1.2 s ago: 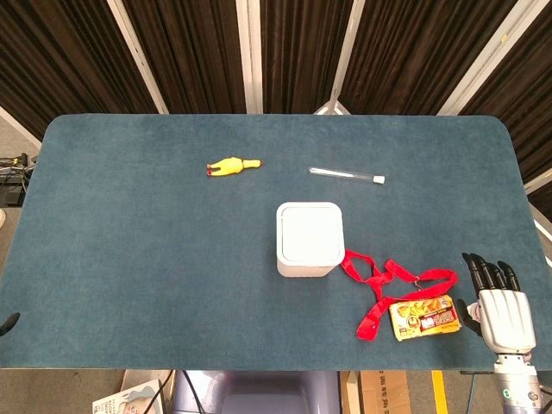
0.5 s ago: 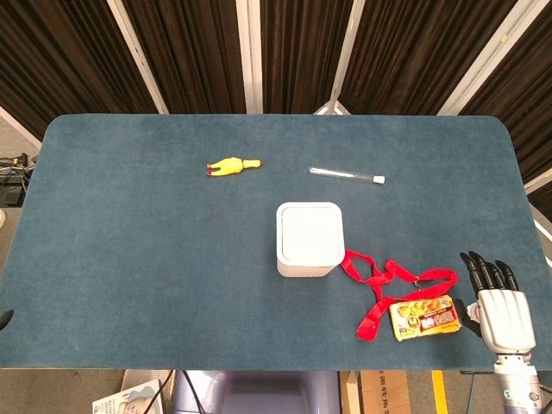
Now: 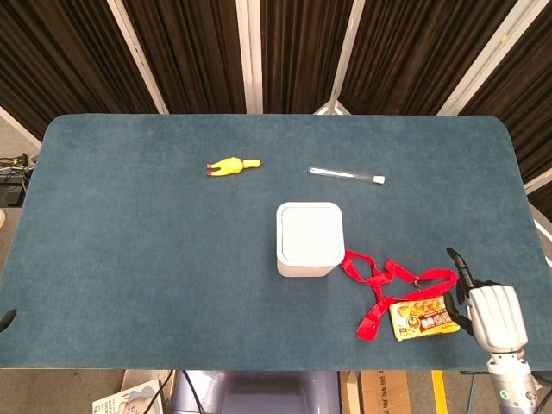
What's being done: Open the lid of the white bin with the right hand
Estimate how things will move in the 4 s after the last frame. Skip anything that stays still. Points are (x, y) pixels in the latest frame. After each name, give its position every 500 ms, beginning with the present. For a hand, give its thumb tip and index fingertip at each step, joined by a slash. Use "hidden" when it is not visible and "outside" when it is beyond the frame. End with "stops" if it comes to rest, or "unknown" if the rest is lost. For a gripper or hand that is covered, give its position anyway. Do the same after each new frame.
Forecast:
right robot hand: (447, 293)/(448, 248) (399, 296)/(379, 241) (362, 271)/(340, 240) (342, 282)/(320, 254) (335, 279)/(313, 253) (352, 278)/(332, 236) (389, 277)/(378, 224) (433, 284)/(435, 234) (445, 296)/(449, 249)

